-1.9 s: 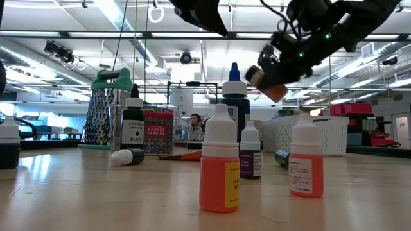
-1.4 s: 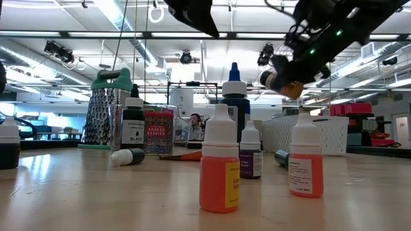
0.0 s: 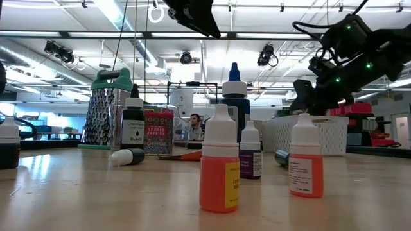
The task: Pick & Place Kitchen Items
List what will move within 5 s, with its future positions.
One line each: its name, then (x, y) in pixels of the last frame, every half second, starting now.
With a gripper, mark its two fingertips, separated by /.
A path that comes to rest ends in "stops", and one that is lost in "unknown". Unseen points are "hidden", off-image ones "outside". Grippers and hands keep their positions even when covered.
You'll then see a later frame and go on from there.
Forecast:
robot's left gripper: (209, 34)/(219, 36) (208, 37)/(217, 37) (168, 44)/(174, 42) (172, 58)/(175, 44) (161, 76)/(166, 69) (176, 47)/(178, 37) (182, 84)/(181, 81) (169, 108)/(170, 107) (160, 116)/(162, 117) (150, 117)/(151, 117) (172, 113)/(170, 111)
robot's right gripper: (290, 109)/(305, 110) (278, 93)/(290, 95) (266, 59)/(271, 69) (265, 62)/(270, 72) (264, 64)/(269, 74) (264, 57)/(269, 67) (264, 57)/(269, 67) (264, 61)/(269, 70) stops

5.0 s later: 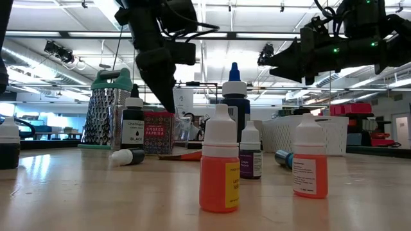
red smoked paprika tin: (159, 133) (187, 109) (216, 85) (244, 61) (245, 58) (247, 55) (232, 72) (234, 71) (237, 75) (247, 90) (266, 94)
black food coloring bottle: (133, 124) (147, 132) (161, 139) (175, 146) stops
robot's left gripper: (172, 113)/(170, 111) (156, 125)/(151, 124) (194, 102)/(195, 101) (239, 53)/(243, 50) (241, 50)/(245, 46) (242, 48)/(247, 43) (231, 63)/(235, 62) (232, 62)/(236, 60) (232, 62)/(237, 59) (232, 61)/(238, 58) (223, 63)/(233, 63)
robot's right gripper: (264, 63)/(269, 72) (264, 63)/(269, 72) (264, 56)/(266, 66) (263, 54)/(260, 65) (261, 58)/(261, 67) (248, 39)/(246, 53) (239, 73)/(238, 77) (237, 68)/(237, 72) (237, 67)/(236, 71) (239, 72)/(238, 75) (254, 82)/(257, 82)

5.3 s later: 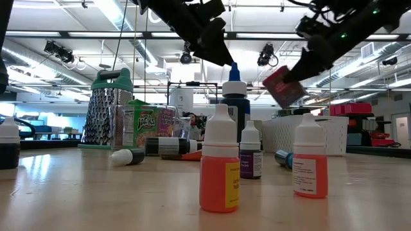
red smoked paprika tin: (284, 87) (300, 108) (299, 119) hidden hidden hidden hidden hidden hidden hidden hidden
orange taco seasoning packet: (193, 156) (193, 156) (193, 156) (193, 156) (193, 156) (193, 156) (193, 156) (193, 156) (193, 156) (198, 155) (218, 154)
robot's left gripper: (223, 63)/(233, 63) (226, 64)/(235, 61) (229, 64)/(238, 58) (227, 64)/(237, 58) (181, 46)/(193, 46) (167, 43)/(174, 35) (183, 77)/(180, 61) (181, 145)/(171, 153) (169, 155)/(159, 163) (173, 153)/(173, 153) (213, 110)/(213, 110)
robot's right gripper: (284, 81)/(286, 83) (300, 104)/(301, 103) (295, 114)/(297, 114) (287, 106)/(290, 105) (272, 66)/(272, 72) (279, 22)/(270, 35) (280, 19)/(270, 33) (280, 20)/(270, 34) (280, 23)/(270, 36) (277, 25)/(269, 38) (277, 34)/(269, 46)

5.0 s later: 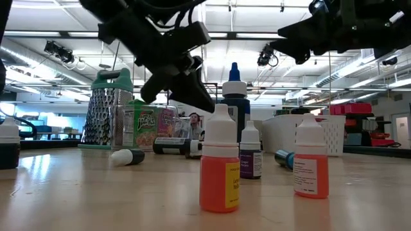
orange taco seasoning packet: (218, 154) (218, 154) (219, 154) (222, 153) (229, 141) (228, 107) (209, 123) (209, 123) (218, 122) (259, 113) (300, 103)
robot's left gripper: (213, 110)/(213, 110) (186, 144)/(179, 148) (194, 150)/(186, 157) (194, 155)/(190, 158) (205, 135)/(205, 135) (241, 77)/(241, 77) (221, 74)/(221, 74) (191, 24)/(192, 25) (189, 19)/(189, 20) (201, 9)/(202, 9) (203, 6)/(203, 6)
robot's right gripper: (277, 34)/(269, 46) (277, 33)/(269, 45) (277, 34)/(269, 45) (277, 34)/(269, 45) (277, 34)/(269, 44) (258, 50)/(252, 59) (238, 88)/(235, 93) (216, 100)/(214, 104) (206, 104)/(206, 105) (251, 62)/(251, 62) (309, 74)/(309, 74)

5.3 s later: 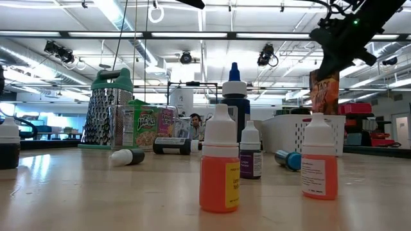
orange taco seasoning packet: (324, 98) (321, 105) (319, 104) (317, 101) (311, 105) (313, 116) (323, 116) stops
black food coloring bottle: (178, 146) (178, 146) (178, 146) (178, 146) (178, 146) (178, 146) (178, 146) (178, 146) (176, 146) (171, 146) (167, 146)
robot's left gripper: (203, 6)/(203, 6) (203, 6)/(204, 6) (203, 5)/(204, 6) (203, 5)/(204, 6) (203, 5)/(204, 6) (204, 5)/(204, 6) (208, 1)/(208, 1) (201, 24)/(200, 23) (194, 88)/(193, 88) (190, 137)/(187, 141) (185, 146)/(182, 150)
robot's right gripper: (318, 80)/(318, 80) (314, 94)/(315, 94) (314, 87)/(314, 87) (307, 78)/(307, 78) (302, 85)/(302, 85) (300, 101)/(302, 101) (288, 88)/(294, 88) (266, 73)/(271, 74) (265, 72)/(270, 74) (262, 75)/(267, 76) (262, 77)/(267, 77)

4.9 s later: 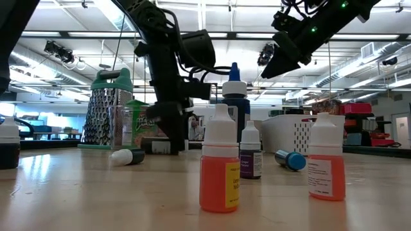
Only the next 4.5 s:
black food coloring bottle: (167, 146) (168, 144) (189, 127) (226, 83) hidden hidden hidden hidden hidden hidden
robot's left gripper: (185, 145)/(181, 150) (183, 147)/(182, 149) (207, 122)/(207, 124) (239, 72)/(244, 73) (241, 101)/(247, 100) (229, 111)/(237, 110) (227, 110)/(235, 110) (233, 72)/(241, 71) (191, 15)/(197, 12) (161, 26)/(162, 19)
robot's right gripper: (262, 77)/(267, 77) (262, 77)/(267, 77) (263, 78)/(268, 78) (281, 80)/(286, 77) (299, 73)/(306, 72) (299, 74)/(306, 73) (299, 74)/(306, 73) (298, 73)/(305, 73) (284, 70)/(288, 73) (256, 23)/(252, 33)

